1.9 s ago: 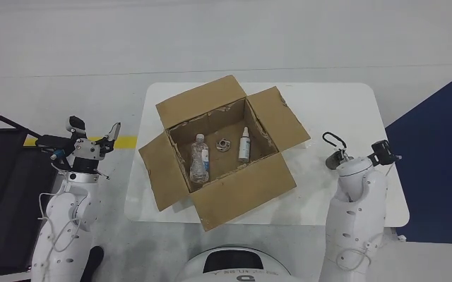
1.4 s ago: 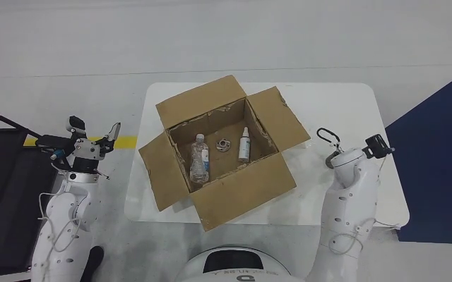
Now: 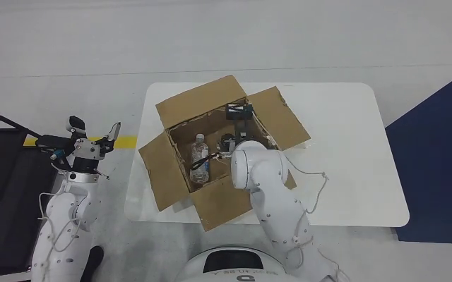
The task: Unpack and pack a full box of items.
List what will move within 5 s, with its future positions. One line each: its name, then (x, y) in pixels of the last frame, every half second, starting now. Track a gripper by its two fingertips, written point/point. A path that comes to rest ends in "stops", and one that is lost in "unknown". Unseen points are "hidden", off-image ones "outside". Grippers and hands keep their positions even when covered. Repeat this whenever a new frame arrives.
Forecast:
black cylindrical part: (228, 142) hidden hidden hidden (225, 158) stops
robot's left gripper: (72, 117)/(120, 124) (72, 117)/(120, 124) (72, 117)/(120, 124) (72, 117)/(120, 124) (72, 117)/(120, 124) (72, 117)/(120, 124) (72, 117)/(120, 124) (72, 117)/(120, 124) (72, 117)/(120, 124) (78, 136)/(126, 146) (111, 150)/(148, 170)
robot's right gripper: (235, 139)/(236, 139) (230, 149)/(231, 149) (222, 150)/(236, 148) (239, 124)/(260, 128) (297, 118)/(303, 132) (305, 123)/(309, 139) (298, 115)/(294, 125) (258, 132)/(271, 140) (257, 136)/(275, 141) stops

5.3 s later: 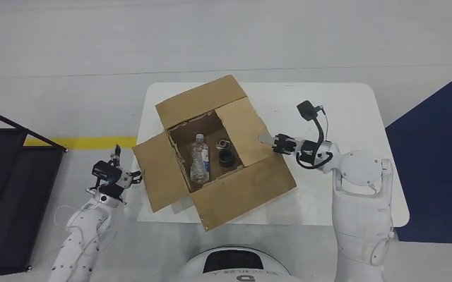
cardboard box: (218, 152) (221, 152) (224, 151) (225, 151) (225, 150) (225, 150) (231, 161) stops
robot's left gripper: (115, 144)/(154, 163) (125, 125)/(167, 145) (135, 120)/(174, 138) (113, 113)/(156, 125) (120, 115)/(159, 125) (137, 101)/(176, 115) (138, 106)/(176, 124) (138, 112)/(175, 132) (126, 122)/(163, 137) (134, 124)/(170, 141) (149, 111)/(184, 131)
robot's right gripper: (257, 136)/(275, 141) (257, 136)/(275, 141) (257, 136)/(275, 141) (257, 136)/(275, 141) (257, 136)/(275, 141) (257, 136)/(275, 141) (257, 136)/(275, 141) (257, 136)/(275, 141) (272, 127)/(283, 134) (270, 128)/(283, 139) (285, 144)/(289, 152)

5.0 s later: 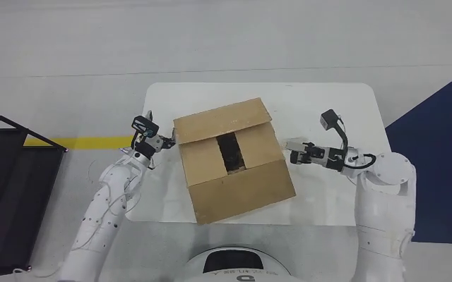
cardboard box: (234, 160) (235, 159) (235, 159) (236, 157) (239, 150) (242, 143) (241, 140) stops
clear tape strip: (295, 143) (297, 144) (298, 145) (300, 146) (302, 145) stops
robot's left gripper: (149, 111)/(184, 131) (151, 90)/(189, 109) (132, 131)/(165, 157) (154, 151)/(174, 190) (173, 147)/(192, 186) (175, 131)/(201, 166) (165, 116)/(197, 145) (161, 112)/(195, 137) (126, 111)/(162, 128) (107, 115)/(144, 125) (142, 101)/(182, 126)
robot's right gripper: (285, 144)/(289, 152) (294, 139)/(296, 147) (291, 132)/(295, 140) (291, 132)/(295, 140) (291, 132)/(295, 140) (291, 132)/(295, 140) (291, 132)/(295, 140) (290, 129)/(293, 137) (282, 102)/(274, 118) (270, 107)/(271, 125) (269, 114)/(271, 129)

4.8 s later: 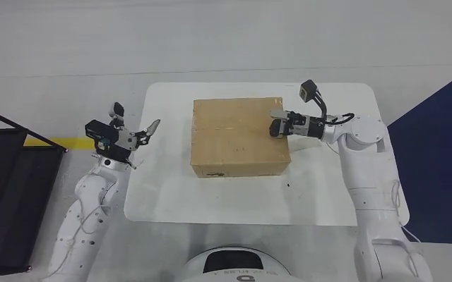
clear tape strip: (304, 144) (304, 144) (304, 144) (304, 144) (304, 144) (304, 144) (304, 144) (298, 132) (294, 121) (288, 120) (284, 118)
robot's left gripper: (115, 102)/(160, 121) (155, 99)/(193, 124) (167, 98)/(202, 123) stops
robot's right gripper: (269, 111)/(271, 128) (274, 117)/(274, 132) (288, 126)/(281, 136) (308, 127)/(299, 136) (290, 125)/(311, 120) (285, 133)/(310, 124) (284, 151)/(312, 133) (275, 135)/(303, 121) (284, 122)/(316, 114) (266, 119)/(309, 110) (239, 120)/(285, 103)

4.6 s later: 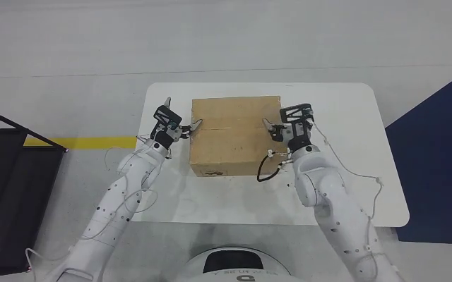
clear tape strip: (286, 120) (283, 117) (292, 123) (291, 120) (289, 118) (289, 117) (291, 119) (293, 121) (295, 124) (297, 130) (297, 124)
robot's right gripper: (260, 119)/(304, 108) (232, 121)/(278, 102) (254, 128)/(299, 108) (246, 136)/(288, 115) (246, 135)/(288, 117) (253, 126)/(295, 113) (269, 111)/(311, 108) (272, 107)/(313, 108) (285, 118)/(329, 123) (280, 145)/(319, 138) (277, 127)/(311, 123)

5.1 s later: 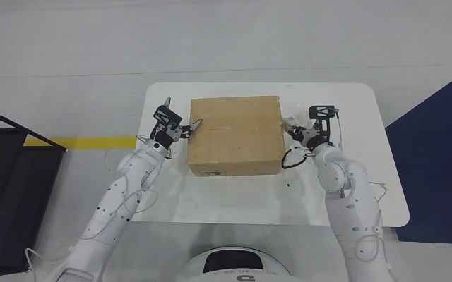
clear tape strip: (297, 121) (302, 113) (243, 116) (243, 117) (243, 118) (243, 118) (242, 120) stops
robot's right gripper: (280, 122)/(314, 121) (283, 115)/(322, 116) (249, 117)/(293, 110) (236, 117)/(280, 108) (245, 117)/(283, 112) (254, 114)/(274, 119) (248, 118)/(265, 123) (275, 100)/(279, 112) (268, 101)/(271, 115) (253, 106)/(258, 121) (250, 108)/(253, 120)

